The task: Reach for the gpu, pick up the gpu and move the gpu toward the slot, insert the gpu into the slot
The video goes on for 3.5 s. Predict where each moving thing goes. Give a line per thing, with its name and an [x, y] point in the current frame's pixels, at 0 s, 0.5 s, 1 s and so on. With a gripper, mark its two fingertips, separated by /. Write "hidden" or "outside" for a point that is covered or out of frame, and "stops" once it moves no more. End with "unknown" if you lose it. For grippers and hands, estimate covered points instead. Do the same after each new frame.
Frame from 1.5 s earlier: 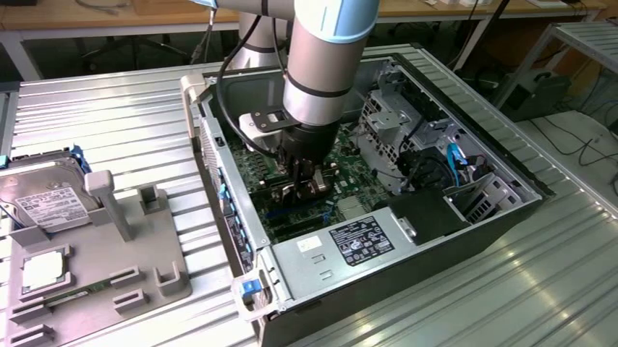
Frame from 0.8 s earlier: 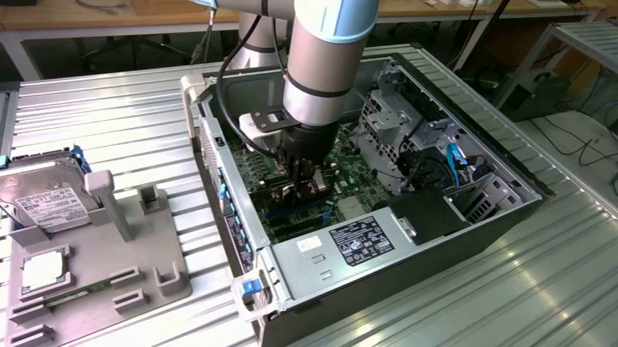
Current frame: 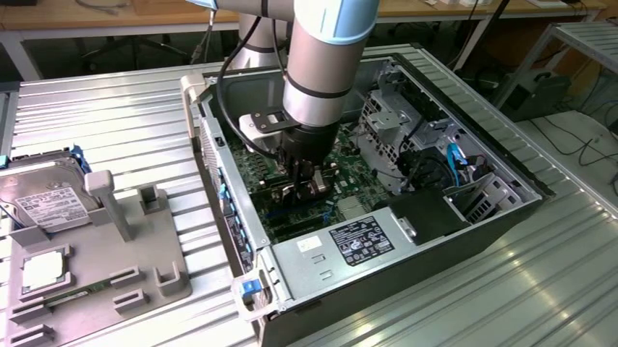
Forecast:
gripper: [291, 192]/[296, 200] [291, 192]/[296, 200] [291, 193]/[295, 201] [290, 195]/[294, 203] [290, 195]/[294, 203] [291, 190]/[297, 201] [293, 180]/[299, 192] [294, 177]/[300, 188]

